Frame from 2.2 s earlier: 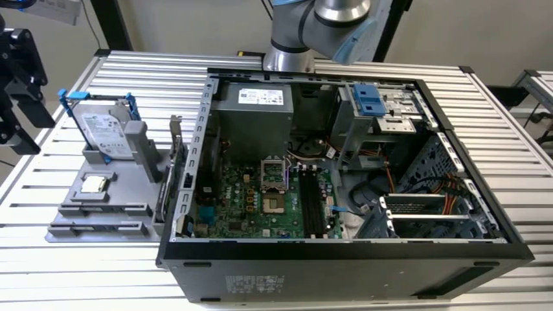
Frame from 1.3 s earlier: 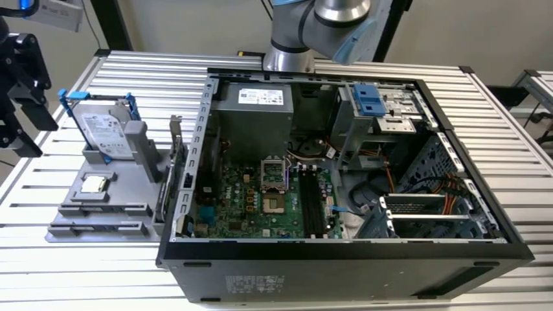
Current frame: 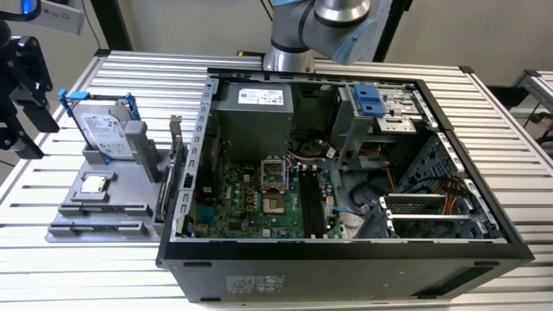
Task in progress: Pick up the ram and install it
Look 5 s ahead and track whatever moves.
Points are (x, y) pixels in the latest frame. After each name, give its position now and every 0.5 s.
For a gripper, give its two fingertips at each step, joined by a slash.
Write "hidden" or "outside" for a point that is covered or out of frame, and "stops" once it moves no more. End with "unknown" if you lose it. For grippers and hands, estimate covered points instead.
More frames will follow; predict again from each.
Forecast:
gripper: (54, 110)/(20, 165) (55, 112)/(21, 167) (56, 114)/(23, 169) (57, 116)/(25, 170) (58, 117)/(26, 172) (59, 118)/(27, 173) (60, 120)/(28, 174) (61, 121)/(29, 175) (62, 122)/(31, 177) stops

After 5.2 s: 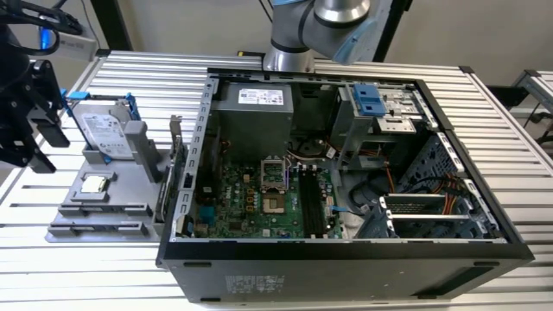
gripper: (64, 126)/(34, 180) (65, 127)/(35, 181) (66, 129)/(36, 183) (67, 130)/(38, 184) (68, 132)/(39, 186) (69, 133)/(40, 187) (70, 135)/(42, 188) (70, 135)/(42, 189) stops

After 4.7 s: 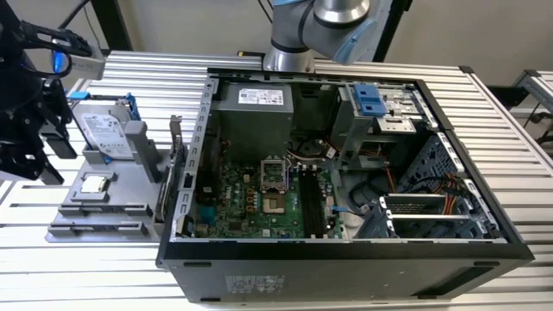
gripper: (71, 138)/(43, 192) (72, 140)/(45, 193) (73, 142)/(46, 195) (74, 143)/(47, 196) (75, 144)/(48, 197) (76, 146)/(50, 199) (77, 148)/(51, 200) (78, 150)/(53, 202) (79, 151)/(54, 203) stops

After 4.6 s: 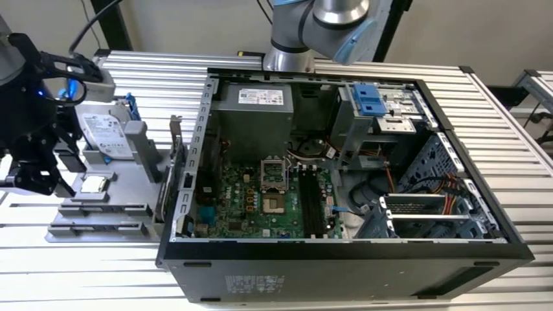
gripper: (81, 153)/(56, 205) (82, 155)/(57, 207) (83, 156)/(58, 208) (84, 158)/(60, 209) (84, 159)/(60, 210) (84, 159)/(61, 211) (85, 159)/(61, 211) (85, 160)/(62, 212) (86, 162)/(63, 213) stops

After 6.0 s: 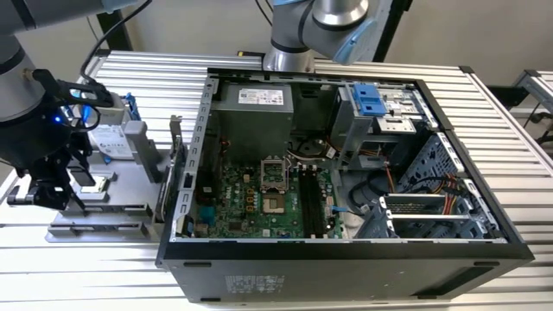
gripper: (90, 168)/(68, 219) (91, 170)/(69, 220) (92, 171)/(70, 221) (92, 172)/(70, 223) (93, 174)/(71, 224) (93, 174)/(72, 225) (95, 176)/(74, 226) (95, 178)/(74, 228) (96, 181)/(75, 231) (96, 183)/(75, 233) (97, 186)/(76, 236)

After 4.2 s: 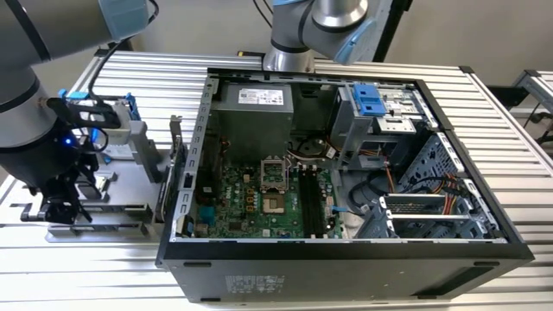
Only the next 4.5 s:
gripper: (96, 182)/(75, 232) (97, 184)/(75, 234) (97, 187)/(76, 238) (97, 190)/(76, 241) (98, 192)/(77, 243) (99, 194)/(79, 245) (100, 196)/(80, 246) (102, 198)/(82, 248) stops

